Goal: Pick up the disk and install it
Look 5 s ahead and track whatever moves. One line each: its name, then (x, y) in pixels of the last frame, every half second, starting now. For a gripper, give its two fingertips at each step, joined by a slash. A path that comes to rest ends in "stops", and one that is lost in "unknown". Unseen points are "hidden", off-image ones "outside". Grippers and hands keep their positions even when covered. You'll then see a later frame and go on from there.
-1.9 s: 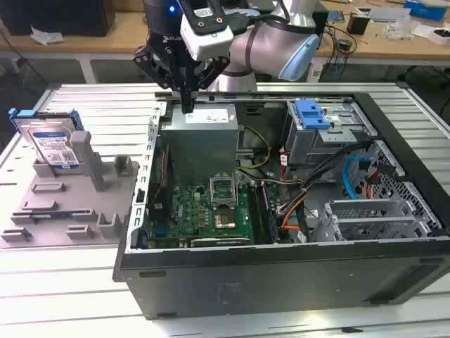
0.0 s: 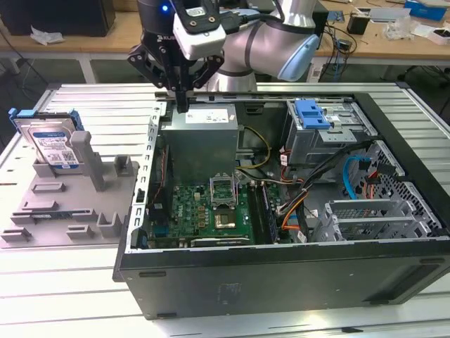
gripper: (182, 110)/(182, 110) (176, 109)/(176, 109) (168, 107)/(168, 107) (157, 105)/(157, 105) (137, 104)/(137, 104) (125, 103)/(125, 103) (110, 102)/(110, 102) (97, 101)/(96, 101) (85, 99)/(84, 99) (71, 98)/(71, 98) (61, 96)/(61, 96)

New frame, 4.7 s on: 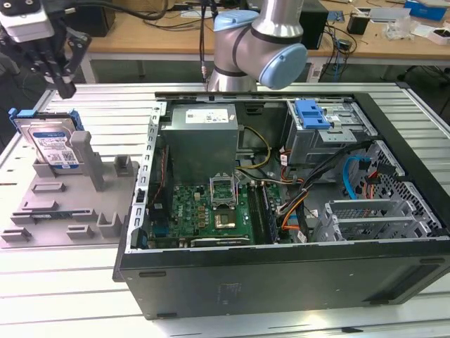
gripper: (68, 97)/(67, 97) (55, 94)/(54, 94) (47, 90)/(47, 90) (41, 86)/(40, 86) (39, 85)/(39, 85) stops

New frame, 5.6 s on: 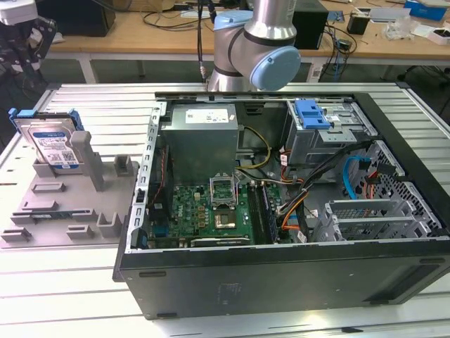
gripper: (35, 85)/(35, 85) (34, 85)/(34, 85) (43, 82)/(22, 86) (44, 81)/(19, 87) (43, 81)/(19, 88) (42, 81)/(18, 89) (41, 81)/(19, 90) stops

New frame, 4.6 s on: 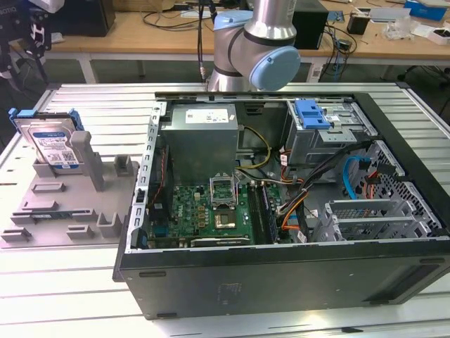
gripper: (40, 81)/(19, 91) (38, 81)/(19, 92) (37, 81)/(21, 92) (37, 81)/(22, 93) (36, 81)/(23, 93) (35, 82)/(24, 94) (36, 82)/(26, 94) (36, 83)/(26, 95) (32, 83)/(22, 95) (29, 84)/(19, 96) (28, 84)/(18, 97)

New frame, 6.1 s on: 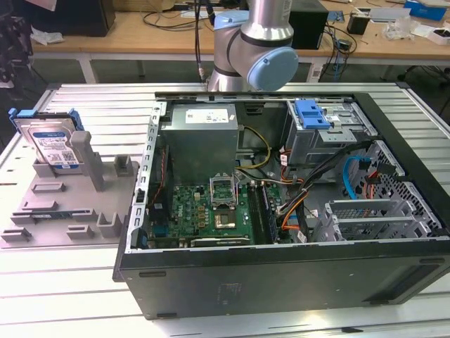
gripper: (28, 89)/(18, 101) (29, 90)/(19, 103) (30, 93)/(20, 105) (31, 95)/(21, 107) (31, 97)/(21, 109) (31, 98)/(21, 111) (31, 100)/(21, 113) (32, 103)/(22, 115) (32, 105)/(22, 117) (33, 107)/(23, 119) (34, 109)/(24, 121)

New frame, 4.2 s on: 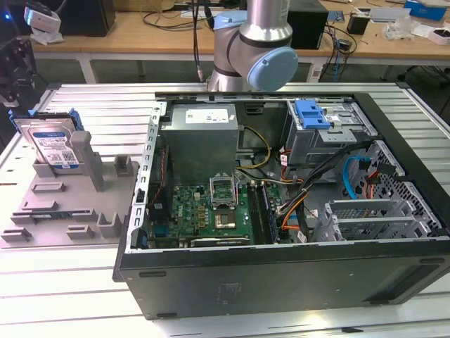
gripper: (32, 106)/(23, 118) (33, 107)/(24, 120) (34, 109)/(25, 122) (35, 111)/(26, 124) (35, 113)/(26, 125) (36, 114)/(27, 127) (36, 116)/(27, 128) (37, 117)/(28, 130) (38, 118)/(29, 131) stops

